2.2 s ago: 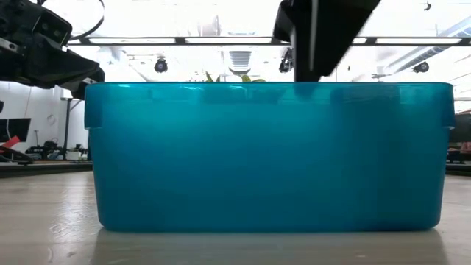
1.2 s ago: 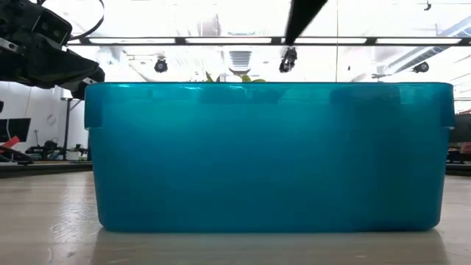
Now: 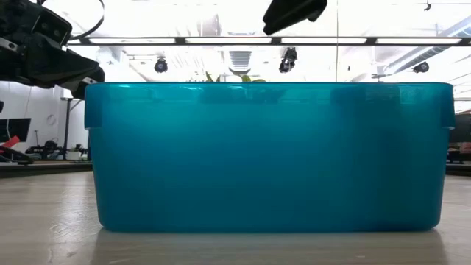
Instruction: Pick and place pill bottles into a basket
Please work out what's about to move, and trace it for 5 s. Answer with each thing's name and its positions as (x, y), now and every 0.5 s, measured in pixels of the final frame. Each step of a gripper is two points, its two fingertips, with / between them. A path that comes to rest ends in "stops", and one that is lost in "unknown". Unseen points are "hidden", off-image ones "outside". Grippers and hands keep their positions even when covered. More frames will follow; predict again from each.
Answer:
robot's right gripper: (267, 25)/(266, 33) (262, 61)/(263, 65) (261, 60)/(261, 67) (262, 65)/(265, 69) (255, 87)/(257, 92) (251, 97)/(253, 105) (249, 102)/(249, 111) (244, 104)/(243, 112) (247, 123)/(246, 127) (246, 132)/(245, 135) (245, 138)/(244, 139)

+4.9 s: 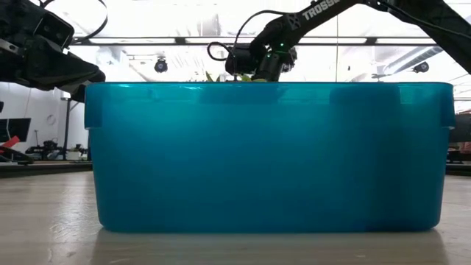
robot's left gripper: (94, 73)/(94, 73) (94, 73)/(94, 73) (94, 72)/(94, 72) (94, 73)/(94, 73) (94, 73)/(94, 73) (94, 71)/(93, 71) (104, 69)/(104, 69) (106, 63)/(106, 63) stops
robot's right gripper: (245, 138)/(244, 139) (243, 140)/(242, 141) (242, 143)/(242, 144) (244, 142)/(243, 143) (242, 128)/(242, 130) (248, 100)/(249, 104) (266, 83)/(265, 89) (275, 64)/(274, 72) (275, 55)/(273, 64) (273, 44)/(273, 57) (271, 15)/(272, 33)

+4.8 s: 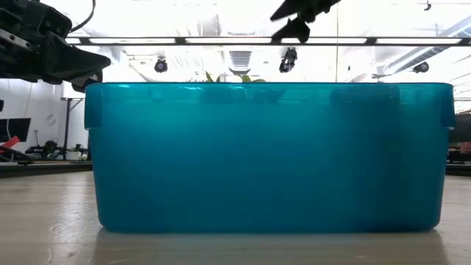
robot's right gripper: (270, 20)/(271, 37) (271, 28)/(271, 45) (250, 47)/(251, 63) (245, 78)/(250, 89) (248, 92)/(253, 100) (252, 104)/(256, 114) (247, 113)/(252, 122) (248, 129)/(253, 138) (239, 134)/(245, 143) stops

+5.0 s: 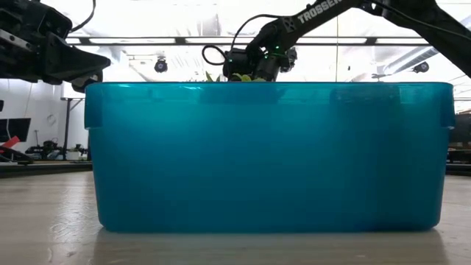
white pill bottle: hidden hidden hidden hidden hidden hidden hidden (235, 65) (231, 28) (226, 29) (224, 27)
robot's right gripper: (237, 135)/(244, 142) (235, 136)/(241, 142) (232, 137)/(238, 142) (239, 148)/(243, 154) (240, 149)/(243, 153) (243, 149)/(245, 152) (247, 125)/(249, 128) (236, 49)/(236, 58) (240, 4)/(238, 19) (250, 3)/(246, 18) (226, 16)/(227, 34)

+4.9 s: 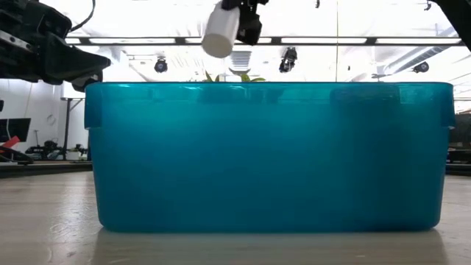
white pill bottle: (222, 30) (232, 15) (241, 4) (231, 29) (252, 9) (256, 39) (257, 64) (252, 68) (258, 86) (263, 107) hidden
robot's left gripper: (106, 65)/(106, 65) (106, 65)/(106, 65) (106, 65)/(106, 65) (107, 66)/(107, 66) (114, 71)/(114, 71) (114, 70)/(114, 70) (117, 73)/(117, 73) stops
robot's right gripper: (227, 12)/(227, 30) outside outside (236, 2)/(240, 24) outside/(258, 3) (248, 29)/(252, 52) (256, 43)/(260, 64) (256, 53)/(263, 74) (256, 62)/(266, 82) (246, 92)/(259, 105) (252, 95)/(266, 107)

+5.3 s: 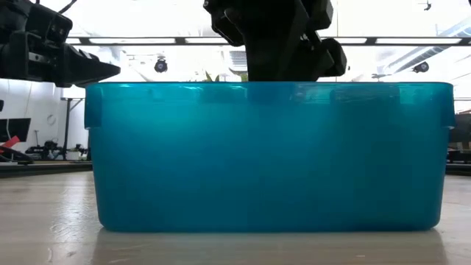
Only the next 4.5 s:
robot's right gripper: (265, 109)/(280, 119) (249, 110)/(267, 119) (247, 114)/(266, 123) (264, 129)/(282, 135) (263, 133)/(280, 138) (250, 130)/(270, 138) (257, 133)/(276, 140) (258, 134)/(280, 142) (243, 130)/(268, 142) (239, 123)/(270, 140)

